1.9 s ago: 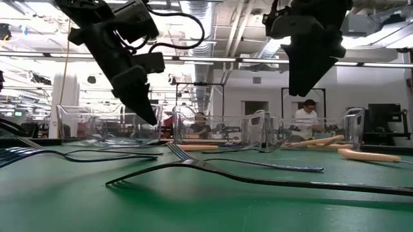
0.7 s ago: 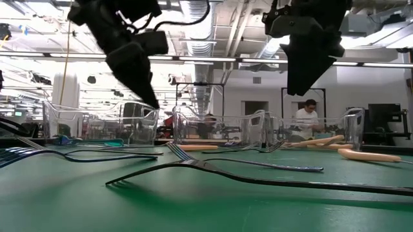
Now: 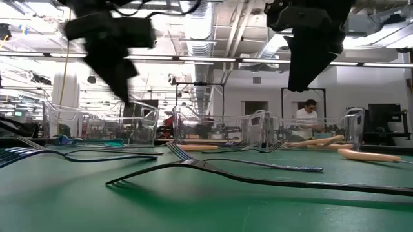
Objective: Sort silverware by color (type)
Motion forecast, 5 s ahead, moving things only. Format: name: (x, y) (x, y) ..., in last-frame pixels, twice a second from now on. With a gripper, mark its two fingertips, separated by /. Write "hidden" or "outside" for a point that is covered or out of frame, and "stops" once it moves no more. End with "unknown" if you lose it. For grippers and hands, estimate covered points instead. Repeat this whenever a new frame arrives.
robot's left gripper: (131, 106)/(126, 102) (51, 118)/(49, 120) (31, 143)/(30, 143) (49, 140)/(49, 140) (76, 129)/(76, 129) (126, 40)/(126, 40) outside (123, 9)/(121, 5) (155, 65)/(155, 61) (153, 120)/(154, 120) (155, 108)/(157, 106)
robot's right gripper: (293, 91)/(300, 91) (294, 88)/(300, 88) (291, 87)/(298, 88) (290, 87)/(297, 88) (270, 79)/(276, 80) (246, 12)/(248, 17) outside/(284, 4) (292, 21)/(291, 33) (286, 38)/(286, 49) (289, 40)/(288, 51) (290, 41)/(289, 52)

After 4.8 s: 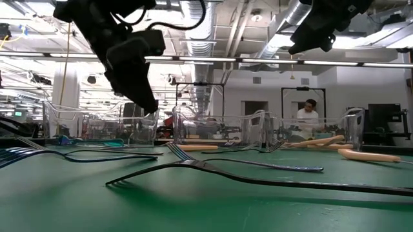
robot's left gripper: (154, 112)/(156, 111) (154, 108)/(156, 106) (145, 108)/(146, 107) (153, 112)/(155, 113) (156, 112)/(159, 111) (157, 111)/(159, 111) (159, 110)/(161, 110) (161, 109)/(163, 108) (153, 121)/(157, 122) (156, 136)/(161, 140) (158, 136)/(163, 139)
robot's right gripper: (290, 41)/(289, 52) (290, 41)/(289, 52) (287, 39)/(287, 51) (283, 37)/(284, 48) (271, 19)/(273, 32) (271, 19)/(273, 32) (271, 19)/(273, 32) (271, 17)/(272, 30) (273, 19)/(274, 31) (275, 22)/(275, 34) (279, 25)/(279, 38)

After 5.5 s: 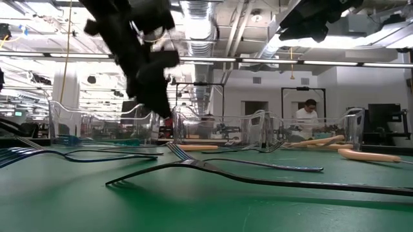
iridescent metal fork: (137, 146) (137, 146) (137, 146) (137, 147) (137, 147) (139, 147) (146, 143) (161, 136) (169, 138) (176, 143) (182, 148)
robot's left gripper: (165, 121)/(171, 120) (123, 125)/(127, 127) (117, 146)/(123, 147) (112, 142)/(120, 143) (107, 151)/(116, 152) (112, 154)/(113, 154) (121, 143)/(121, 143) (133, 128)/(133, 128) (140, 121)/(140, 121) (143, 118)/(143, 118) (156, 104)/(156, 104)

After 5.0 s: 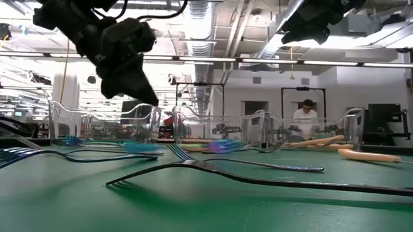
iridescent metal fork: (182, 148) (183, 149) (183, 149) (183, 149) (183, 149) (183, 149) (185, 124) (173, 64) (156, 16) (156, 2) (157, 1)
robot's left gripper: (156, 104)/(156, 104) (170, 87)/(170, 85) (179, 89)/(180, 85) (197, 111)/(199, 111) (188, 144)/(189, 146) (182, 159)/(182, 159) (191, 132)/(191, 132) (182, 67)/(182, 67) (171, 2)/(171, 2) outside outside
robot's right gripper: (282, 29)/(282, 41) (280, 39)/(280, 50) (272, 44)/(272, 54) (272, 44)/(273, 55) (273, 45)/(273, 55) (274, 44)/(274, 55) (270, 42)/(270, 53) (258, 18)/(258, 32) outside outside/(214, 4) outside/(213, 7)

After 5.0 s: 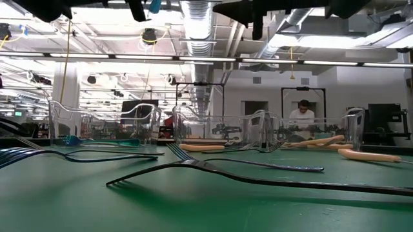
iridescent metal fork: (157, 1) (157, 1) (150, 2) (147, 2) (146, 2) (146, 2) (149, 6) (163, 18) (147, 45) (131, 80) (129, 96)
robot's left gripper: outside outside outside outside outside outside outside (138, 7)/outside outside stops
robot's right gripper: outside/(213, 7) outside/(215, 14) (210, 9)/(216, 22) (155, 3)/(161, 17) outside/(148, 2) outside (148, 5)/(149, 6) (160, 27)/(161, 28) (148, 62)/(148, 62) (132, 94)/(132, 94) (136, 113)/(137, 113)

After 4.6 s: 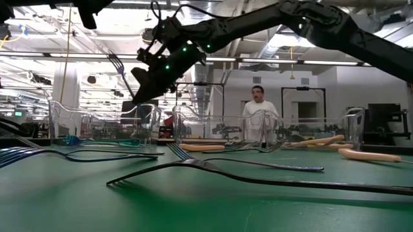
iridescent metal fork: (128, 87) (130, 98) (108, 140) stops
robot's left gripper: outside outside outside outside (127, 23)/(128, 13) (127, 29)/(128, 20) (127, 31)/(128, 21) (130, 40)/(132, 32) (133, 27)/(134, 17) (147, 17)/(148, 8) (158, 12)/outside
robot's right gripper: (133, 99)/(134, 99) (136, 113)/(137, 113) (135, 112)/(139, 112) (136, 72)/(141, 73) (174, 22)/(178, 24) (189, 1)/(192, 4) outside outside outside outside outside

